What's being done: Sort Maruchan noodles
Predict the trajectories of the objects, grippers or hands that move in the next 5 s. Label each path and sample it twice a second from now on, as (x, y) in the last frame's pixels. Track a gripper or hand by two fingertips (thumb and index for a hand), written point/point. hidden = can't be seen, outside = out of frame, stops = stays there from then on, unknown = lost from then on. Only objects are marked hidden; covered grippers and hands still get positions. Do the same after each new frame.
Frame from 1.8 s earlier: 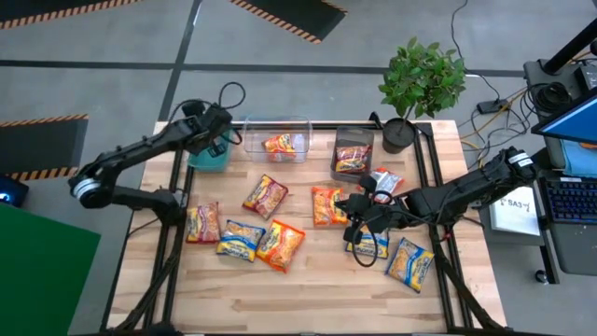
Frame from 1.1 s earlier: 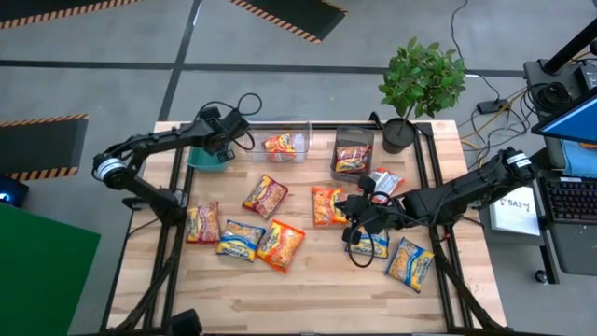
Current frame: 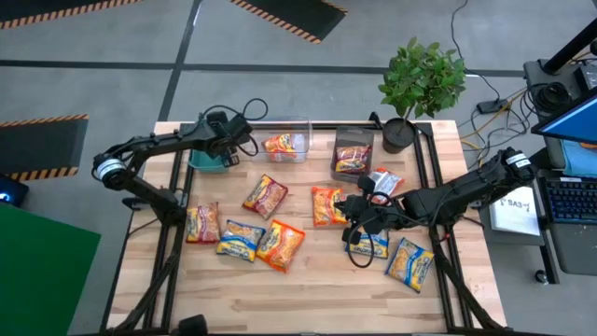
robot's left gripper: (225, 133)/(228, 142) (221, 127)/(225, 138) (247, 156)/(251, 166) (267, 197)/(267, 209) (262, 206)/(261, 215) (256, 205)/(256, 209) (252, 203)/(253, 205) stops
robot's right gripper: (334, 205)/(334, 205) (334, 205)/(334, 205) (332, 202)/(332, 202) (328, 203)/(328, 203) (324, 198)/(324, 198) (318, 199)/(318, 199) (300, 195)/(302, 193) (284, 195)/(294, 187) (278, 190)/(291, 181) (275, 193)/(287, 183) (261, 204)/(270, 196)

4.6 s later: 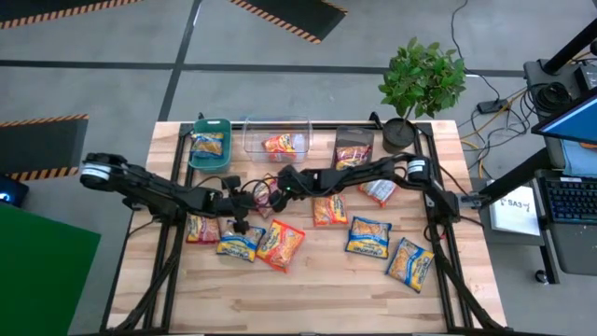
dark red noodle packet: (265, 196) (265, 196) (264, 196) (276, 186) (306, 162) (354, 132) (354, 137) (352, 143) stops
robot's left gripper: (251, 200)/(252, 202) (253, 200)/(253, 203) (253, 200)/(253, 203) (253, 197)/(253, 200) (248, 179)/(249, 181) (245, 173)/(246, 176) (247, 175)/(248, 177) stops
robot's right gripper: (273, 195)/(285, 186) (260, 204)/(268, 196) (261, 200)/(263, 198) (267, 195)/(267, 195) (308, 160)/(309, 159) (352, 133)/(353, 133) (345, 138)/(345, 138) (340, 147)/(341, 146) (337, 148)/(337, 148) (334, 148)/(340, 145) (346, 138)/(346, 137)

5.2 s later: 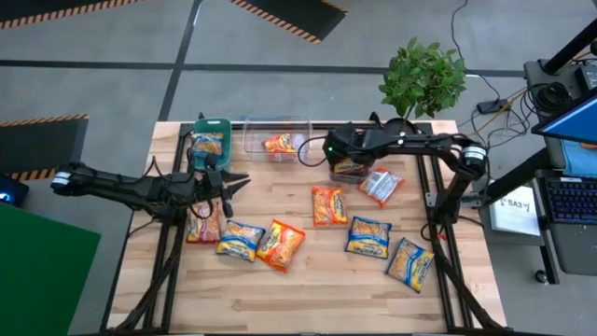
orange noodle packet: (329, 206) (329, 206) (329, 206) (329, 206) (329, 206) (329, 206) (324, 208) (317, 212) (310, 216) stops
robot's left gripper: (249, 176)/(250, 179) (250, 177)/(250, 179) (262, 189)/(262, 192) (277, 199)/(278, 202) (287, 206)/(288, 209) (296, 212)/(296, 214) (294, 213)/(294, 216) (290, 217)/(291, 219) stops
robot's right gripper: (349, 142)/(349, 142) (346, 144)/(346, 144) (332, 180)/(332, 180) (353, 211)/(353, 211) (351, 207)/(354, 205) (332, 205)/(343, 198) (309, 214)/(319, 207) (314, 215)/(323, 208) (314, 213)/(324, 206) (314, 212)/(324, 205) (306, 217)/(314, 211)

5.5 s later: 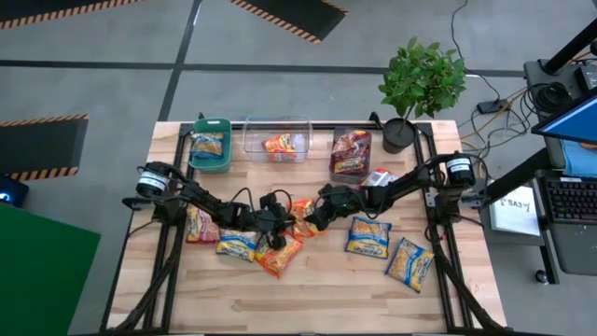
orange noodle packet: (307, 217) (302, 213) (298, 208) (293, 203) (288, 181) (284, 159) (279, 137) (283, 138) (285, 136) stops
human hand: outside outside outside outside outside outside (315, 334)/(312, 317) (316, 328)/(314, 305) (319, 326)/(317, 300) (321, 327)/(319, 300) (322, 329)/(321, 303)
robot's left gripper: (293, 220)/(294, 222) (292, 220)/(293, 222) (283, 209)/(284, 212) (271, 194)/(272, 197) (254, 178)/(255, 181) (248, 177)/(249, 179) stops
robot's right gripper: (304, 219)/(309, 214) (305, 217)/(307, 215) (302, 210)/(303, 209) (296, 202)/(297, 201) (287, 173)/(289, 171) (287, 125)/(289, 123) (287, 129)/(286, 127) (293, 125)/(293, 123) (292, 124)/(291, 119) (291, 121)/(291, 114) (289, 119)/(290, 112)

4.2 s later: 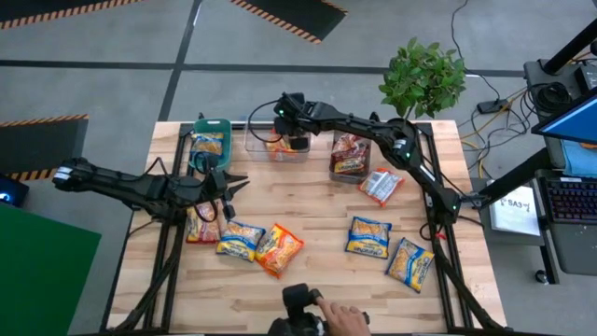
robot's left gripper: (248, 178)/(249, 180) (248, 178)/(249, 180) (248, 178)/(249, 180) (248, 178)/(249, 180) (248, 178)/(249, 181) (250, 183)/(251, 185) (250, 185)/(251, 187) (256, 201)/(256, 204) (261, 239)/(261, 241) (257, 226)/(259, 237) (256, 230)/(258, 242)
robot's right gripper: (291, 123)/(291, 117) (291, 120)/(291, 114) (291, 117)/(292, 110) (288, 113)/(290, 105) (283, 134)/(285, 127) (279, 191)/(279, 184) (286, 239)/(285, 235) (290, 234)/(290, 230) (305, 222)/(305, 219) (312, 222)/(312, 219) (313, 222)/(313, 219)

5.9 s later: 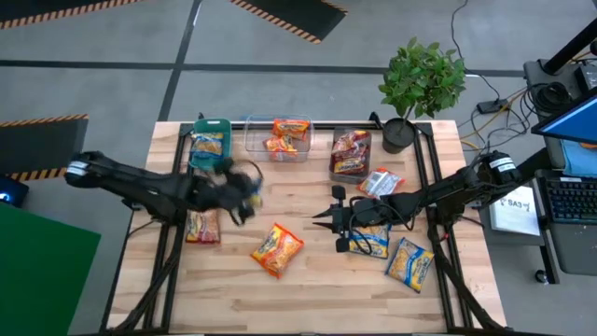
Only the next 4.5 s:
blue noodle packet: (246, 196) (229, 149) (224, 130) (225, 132) (223, 134) (221, 137) stops
robot's left gripper: (257, 180)/(257, 181) (224, 124)/(225, 125) (232, 119)/(233, 120) (235, 121)/(237, 123) (226, 111)/(230, 114) (224, 121)/(227, 124) (224, 127)/(226, 128) (234, 132)/(236, 133) (256, 176)/(257, 178) (263, 196)/(263, 199)
robot's right gripper: (313, 222)/(312, 219) (312, 222)/(312, 219) (312, 222)/(312, 219) (313, 220)/(312, 217) (313, 220)/(312, 216) (313, 220)/(312, 216) (313, 220)/(313, 216) (312, 217)/(312, 214) (313, 215)/(313, 212) (340, 242)/(341, 239)

